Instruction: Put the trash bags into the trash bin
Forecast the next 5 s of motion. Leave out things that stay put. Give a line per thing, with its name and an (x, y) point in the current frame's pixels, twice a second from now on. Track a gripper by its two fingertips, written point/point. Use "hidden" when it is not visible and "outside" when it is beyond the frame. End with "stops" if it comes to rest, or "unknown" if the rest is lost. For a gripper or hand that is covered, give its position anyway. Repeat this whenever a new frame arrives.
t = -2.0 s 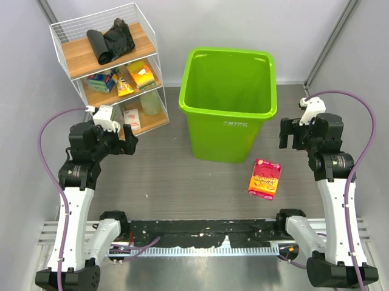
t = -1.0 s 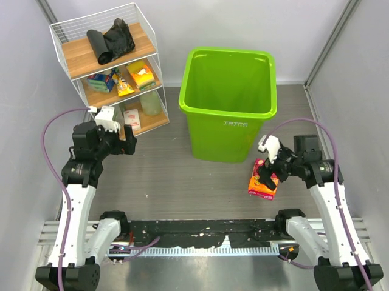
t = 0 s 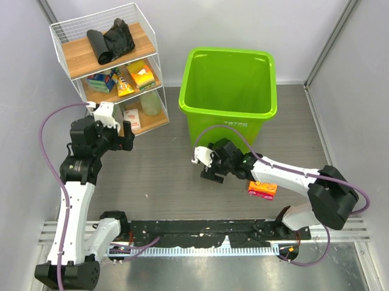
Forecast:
green trash bin: (227, 103) (235, 84) (238, 79) stops
black roll of trash bags: (99, 47) (99, 47) (99, 47) (99, 47) (101, 44) (112, 50) (149, 89) (179, 124) (195, 148) (198, 154) (198, 155)
black plastic trash bag: (119, 39) (119, 39) (119, 39) (119, 39) (117, 39) (127, 46) (163, 89) (191, 126) (202, 153) (201, 162) (202, 162)
robot's left gripper: (110, 131)/(133, 134) (103, 115)/(129, 119) (95, 68)/(122, 68) (86, 46)/(113, 41) (92, 52)/(110, 48) (110, 55)/(114, 54) (149, 96)/(152, 97) (174, 130)/(177, 130) (190, 152)/(193, 153) (189, 153)/(200, 157) (187, 149)/(202, 156)
robot's right gripper: (212, 174)/(217, 156) (221, 148)/(230, 133) (223, 144)/(234, 129) (231, 145)/(244, 130) (239, 155)/(253, 140) (239, 154)/(254, 139) (231, 144)/(247, 129) (218, 150)/(231, 137) (215, 159)/(229, 149) (214, 164)/(227, 155) (209, 168)/(222, 159)

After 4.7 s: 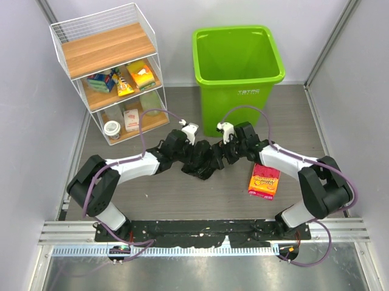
black roll of trash bags: (199, 155) (198, 155) (201, 152) (204, 148) (206, 141) (215, 138) (217, 137) (216, 139) (213, 142) (203, 147) (189, 152)
black plastic trash bag: (201, 162) (202, 161) (210, 158) (218, 154) (229, 147) (240, 125) (246, 114) (242, 128) (237, 142) (232, 151) (224, 153)
robot's left gripper: (188, 152)/(202, 158) (185, 148)/(200, 156) (170, 133)/(185, 141) (180, 129)/(193, 139) (185, 127)/(197, 138) (191, 123)/(203, 135) (197, 124)/(207, 137) (198, 137)/(206, 148) (206, 146)/(207, 148) (195, 155)/(196, 156) (170, 158)/(171, 158)
robot's right gripper: (212, 166)/(224, 157) (208, 165)/(219, 156) (218, 163)/(218, 163) (232, 150)/(232, 150) (249, 136)/(249, 136) (264, 109)/(264, 109) (283, 88)/(283, 88) (272, 105)/(272, 105) (261, 115)/(261, 115) (259, 124)/(259, 124) (261, 123)/(261, 123)

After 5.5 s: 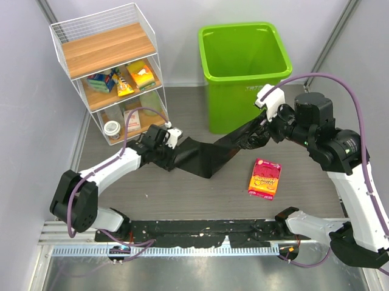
black roll of trash bags: (180, 154) (184, 155) (183, 149) (184, 146) (184, 145) (186, 142) (187, 140) (181, 138) (176, 129) (177, 127) (179, 131)
black plastic trash bag: (219, 149) (248, 131) (258, 125) (265, 119) (275, 111) (291, 105) (292, 102) (262, 128) (230, 143) (220, 147) (218, 149)
robot's left gripper: (165, 161)/(173, 165) (171, 147)/(181, 154) (178, 144)/(187, 151) (177, 137)/(185, 145) (176, 140)/(184, 148) (178, 137)/(186, 145) (182, 138)/(187, 144) (183, 140)/(184, 140) (170, 128)/(171, 129) (176, 130)/(176, 131) (178, 135)/(179, 136)
robot's right gripper: (262, 122)/(262, 122) (279, 106)/(279, 106) (296, 87)/(296, 87) (303, 84)/(303, 84) (327, 72)/(327, 72) (355, 58)/(355, 58) (364, 52)/(364, 52) (341, 72)/(341, 72) (289, 102)/(289, 101) (257, 121)/(269, 110) (227, 136)/(233, 122)

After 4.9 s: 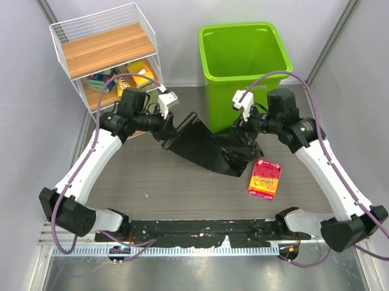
black roll of trash bags: (179, 130) (178, 138) (179, 140) (179, 142) (180, 140) (181, 131) (153, 89) hidden hidden (106, 26) (103, 35)
black plastic trash bag: (218, 149) (218, 152) (217, 154) (215, 156) (215, 158) (218, 159) (224, 161) stops
robot's left gripper: (178, 134)/(179, 135) (177, 142)/(177, 143) (178, 144)/(179, 146) (178, 147)/(178, 148) (179, 142)/(179, 143) (178, 134)/(179, 135) (160, 100)/(162, 101) (126, 45)/(128, 46) (116, 32)/(118, 33) (105, 32)/(107, 33) (97, 28)/(110, 37)
robot's right gripper: (229, 135)/(236, 121) (214, 139)/(215, 124) (204, 142)/(203, 127) (198, 138)/(198, 138) (203, 145)/(203, 145) (207, 151)/(207, 151) (216, 156)/(216, 156) stops

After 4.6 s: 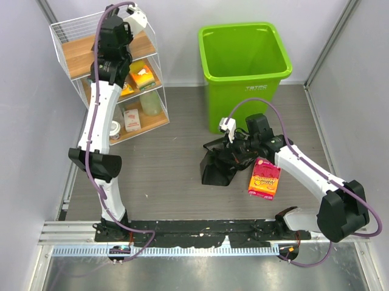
black roll of trash bags: (105, 29) (103, 37) stops
black plastic trash bag: (226, 161) (226, 161) (220, 158) (207, 164) (207, 163) (208, 162) (208, 162) (208, 162) (211, 155) (208, 155) (207, 155)
robot's left gripper: (102, 31)/(108, 36) (98, 30)/(114, 39) (99, 45)/(124, 54) (120, 94)/(141, 102) (129, 109)/(149, 119) (135, 118)/(155, 129) (135, 118)/(154, 130) (135, 118)/(154, 130) (157, 121)/(174, 132) (191, 101)/(207, 109) (201, 112)/(214, 121)
robot's right gripper: (219, 156)/(219, 156) (220, 156)/(220, 156) (218, 146)/(218, 146) (181, 155)/(183, 149) (207, 153)/(214, 139) (253, 159)/(258, 144) (253, 161)/(256, 146) (248, 155)/(249, 153) (230, 122)/(230, 122) (211, 115)/(211, 115) (209, 115)/(209, 115)

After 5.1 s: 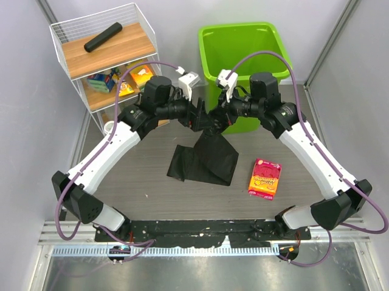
black plastic trash bag: (207, 155) (207, 152) (204, 148) (203, 149) (204, 149) (207, 144) (205, 131) (198, 125) (196, 123) (198, 125) (199, 128)
robot's left gripper: (202, 115)/(214, 123) (212, 125)/(212, 125) (199, 119)/(199, 119) (199, 121)/(199, 122) (195, 118)/(195, 119) (194, 119)/(194, 119) (188, 105)/(188, 105) (173, 85)/(173, 85) (177, 87)/(177, 87) (183, 96)/(183, 96) (186, 102)/(186, 103)
robot's right gripper: (209, 114)/(209, 114) (212, 112)/(212, 111) (219, 113)/(230, 98) (220, 123)/(230, 108) (228, 126)/(228, 126) (242, 116)/(243, 115) (249, 112)/(255, 108) (244, 139)/(245, 138) (235, 134)/(244, 121) (220, 121)/(232, 108) (212, 120)/(221, 108)

